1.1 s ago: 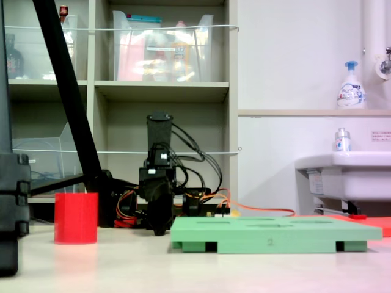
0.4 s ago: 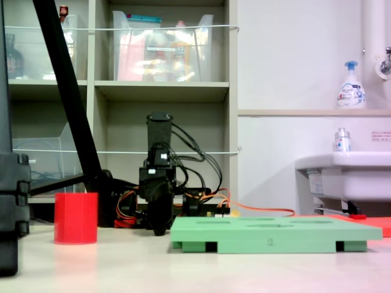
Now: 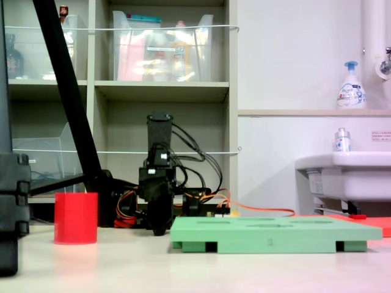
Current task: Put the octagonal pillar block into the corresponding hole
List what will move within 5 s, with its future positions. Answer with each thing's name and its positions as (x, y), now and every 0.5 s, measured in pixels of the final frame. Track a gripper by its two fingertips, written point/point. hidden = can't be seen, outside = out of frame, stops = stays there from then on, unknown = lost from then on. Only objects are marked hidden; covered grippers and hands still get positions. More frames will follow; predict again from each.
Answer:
red octagonal pillar block: (76, 219) (76, 219) (76, 219) (76, 219) (76, 219) (77, 218) (85, 206) (101, 177) (210, 173) (270, 185) (302, 193)
black robot gripper: (159, 233)/(160, 234) (123, 220)/(151, 229) (104, 171)/(143, 182) (72, 148)/(126, 170) (40, 172)/(111, 201) (38, 199)/(105, 215) (61, 193)/(112, 200) (86, 161)/(133, 174) (189, 165)/(237, 167) (246, 179)/(293, 176) (277, 189)/(325, 180)

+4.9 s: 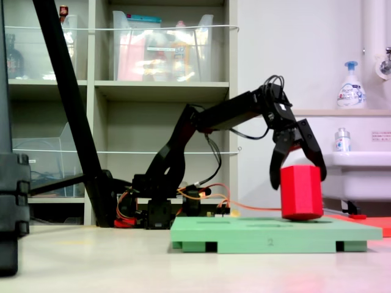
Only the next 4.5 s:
red octagonal pillar block: (301, 192) (307, 197) (309, 196) (310, 199) (311, 209) (312, 218) stops
black robot gripper: (276, 188)/(323, 180) (282, 190)/(330, 179) (284, 188)/(332, 178) (285, 190)/(333, 181) (286, 201)/(335, 192) (278, 189)/(323, 182) (240, 93)/(253, 86) (143, 113)/(167, 139) (133, 162)/(151, 186) (147, 213)/(154, 221)

